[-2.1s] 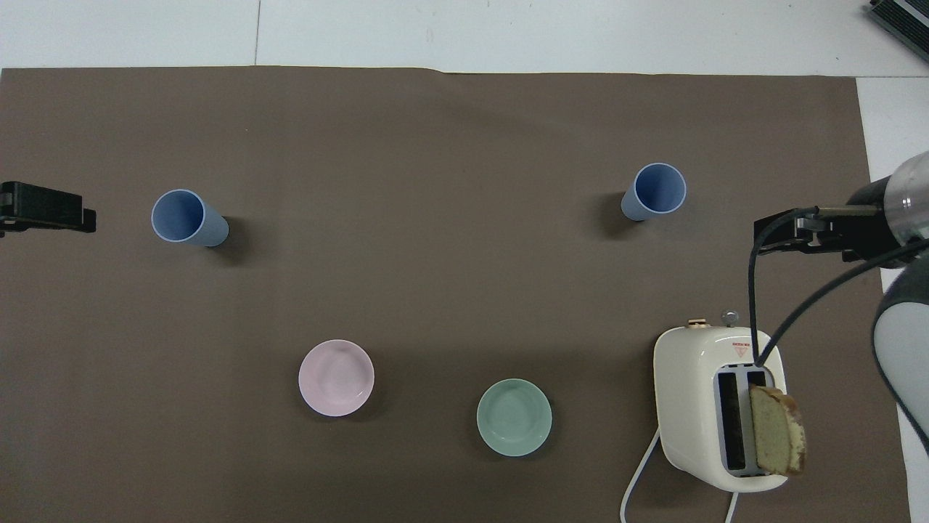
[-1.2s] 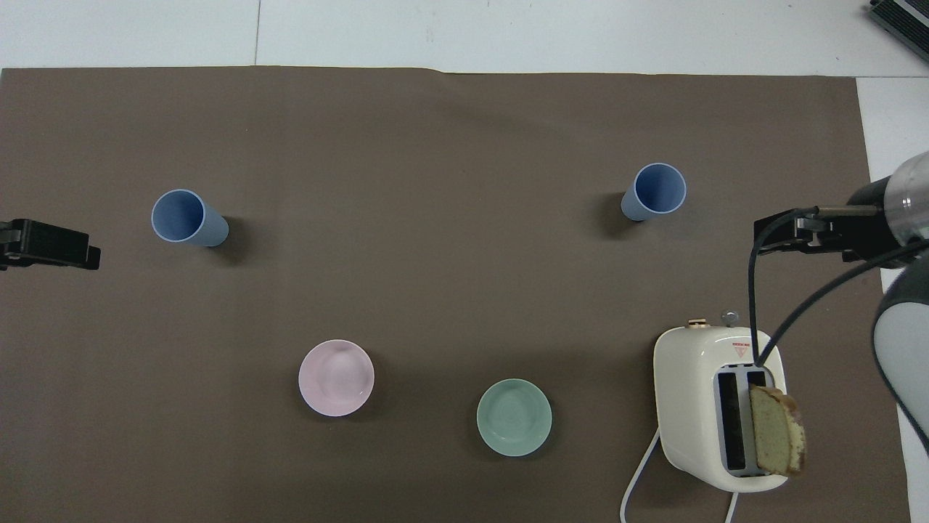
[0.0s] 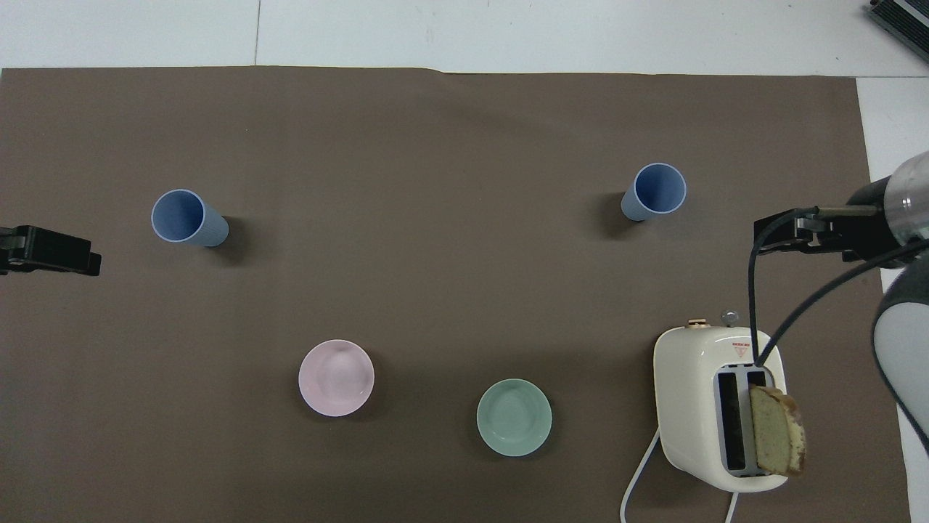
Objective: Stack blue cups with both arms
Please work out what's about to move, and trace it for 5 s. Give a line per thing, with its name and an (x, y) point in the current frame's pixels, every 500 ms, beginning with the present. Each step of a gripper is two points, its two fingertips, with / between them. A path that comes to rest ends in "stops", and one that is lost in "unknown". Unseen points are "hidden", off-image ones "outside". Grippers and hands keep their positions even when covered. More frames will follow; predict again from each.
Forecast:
blue cup: (189, 218) (189, 218) (189, 218) (189, 218) (189, 218) (189, 218) (189, 218) (191, 211) (218, 178) (318, 177) (398, 205)
robot's left gripper: (89, 264)/(2, 264) (96, 269)/(10, 269) (91, 251)/(6, 252) (90, 206)/(19, 216) (140, 195)/(81, 211) (167, 209)/(114, 227) (178, 219)/(141, 231) (167, 221)/(165, 222) (181, 181)/(179, 182) (299, 188)/(297, 189) (382, 217)/(380, 218)

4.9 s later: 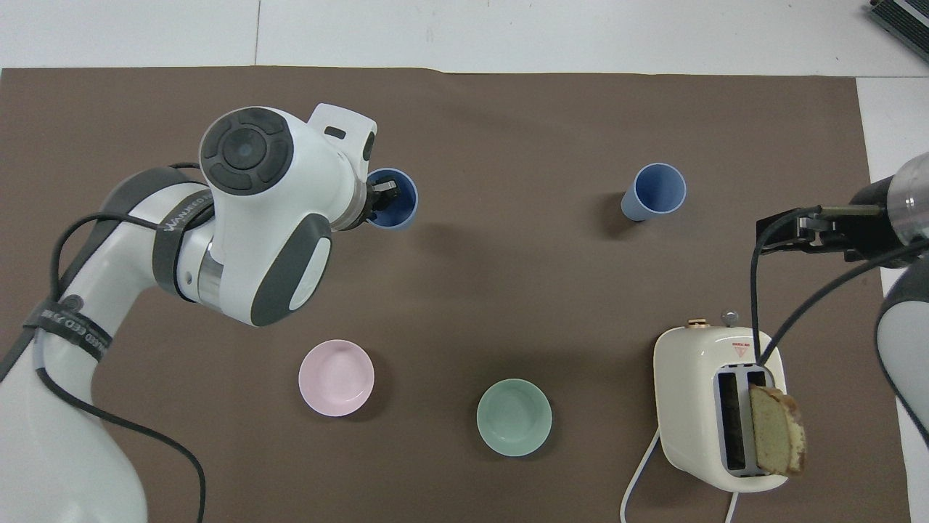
blue cup: (390, 199) (418, 218) (431, 231) stops
robot's left gripper: (368, 212)/(366, 213) (400, 229)/(398, 230) (412, 240)/(410, 241) (421, 233)/(397, 244) (363, 190)/(308, 213) (261, 189)/(197, 206) (175, 219)/(105, 219) (121, 231)/(43, 227) (89, 238)/(3, 234) (76, 248)/outside (82, 252)/outside
robot's right gripper: (844, 252)/(762, 246) (844, 252)/(762, 246) (844, 252)/(762, 246) (844, 252)/(762, 246) (844, 252)/(762, 246) (844, 246)/(762, 240) (827, 224)/(750, 218) (770, 171)/(706, 167) (737, 168)/(679, 165) (710, 185)/(657, 184) (689, 190)/(665, 190)

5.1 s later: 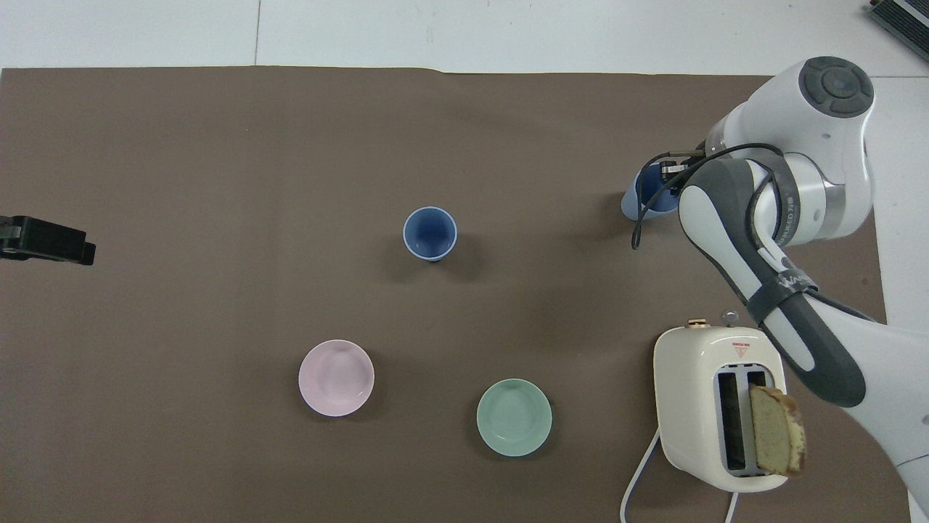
blue cup: (653, 192) (659, 170) (589, 176) (466, 222) (429, 230) (427, 223) (425, 220) (427, 226) stops
robot's right gripper: (684, 190)/(670, 190) (682, 172)/(680, 172) (619, 177)/(616, 177) (491, 231)/(488, 231) (462, 232)/(458, 232) (458, 225)/(455, 225) (455, 221)/(452, 220) (457, 229)/(454, 229) (458, 232)/(453, 232) (499, 216)/(460, 210) (649, 204)/(576, 197)

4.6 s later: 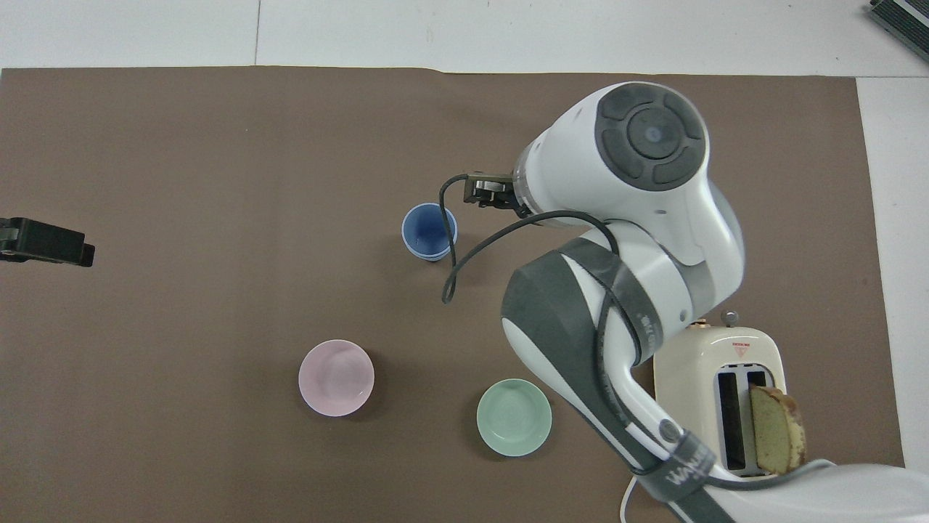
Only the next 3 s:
robot's right gripper: (537, 209)/(483, 201) (694, 205)/(619, 199) (754, 219)/(674, 213) (793, 217)/(713, 208) (854, 243)/(767, 235) (862, 275)/(773, 272) (860, 274)/(772, 271)

